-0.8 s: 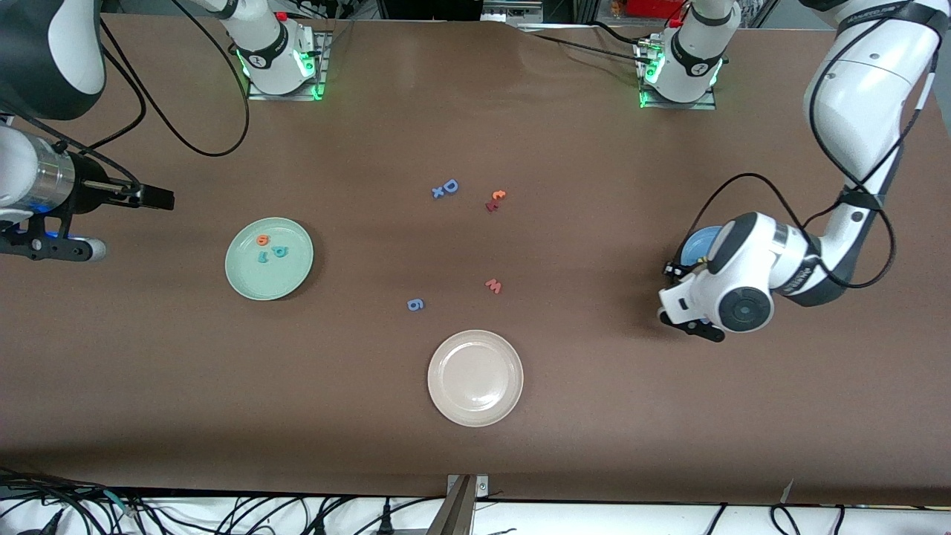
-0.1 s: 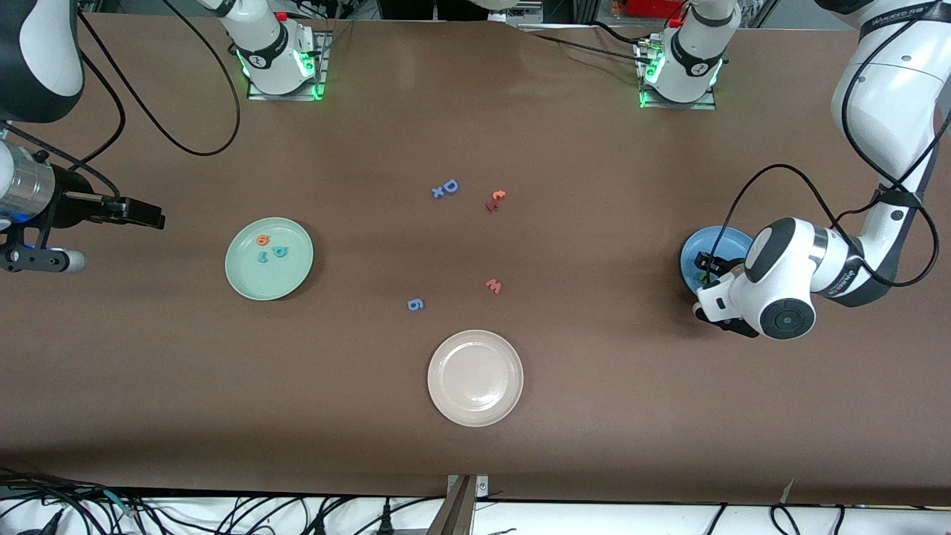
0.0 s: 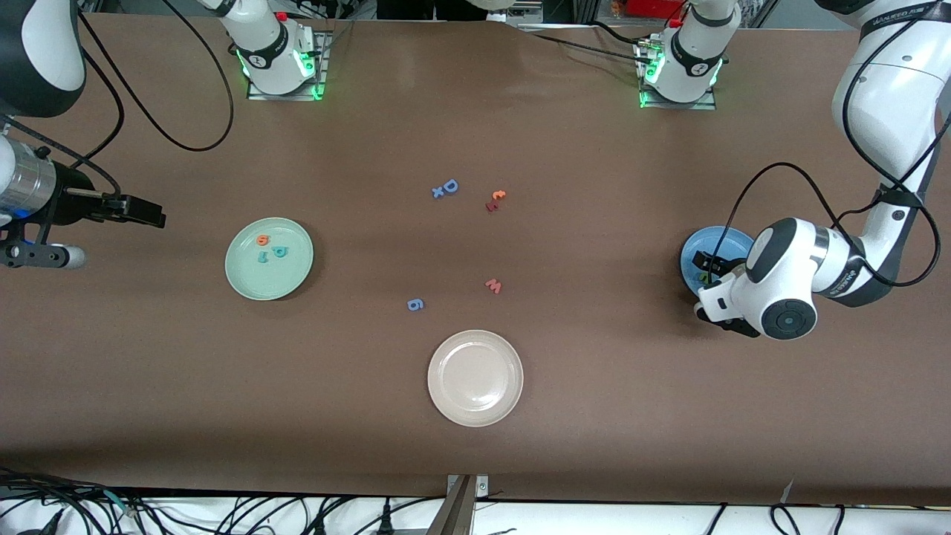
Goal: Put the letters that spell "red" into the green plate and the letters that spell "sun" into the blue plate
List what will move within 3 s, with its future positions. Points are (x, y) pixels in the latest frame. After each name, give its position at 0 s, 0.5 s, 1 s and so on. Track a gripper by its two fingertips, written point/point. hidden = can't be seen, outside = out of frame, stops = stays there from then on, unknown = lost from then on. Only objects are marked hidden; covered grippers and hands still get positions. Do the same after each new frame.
robot's left gripper: (706, 255)/(741, 268) (725, 266)/(768, 278) (740, 253)/(787, 263) (752, 228)/(805, 234) (794, 195)/(849, 196) (810, 178)/(869, 181) (820, 160)/(881, 164)
robot's right gripper: (107, 216)/(161, 221) (107, 214)/(162, 218) (102, 212)/(157, 217) (67, 182)/(127, 188) (75, 193)/(132, 200) stops

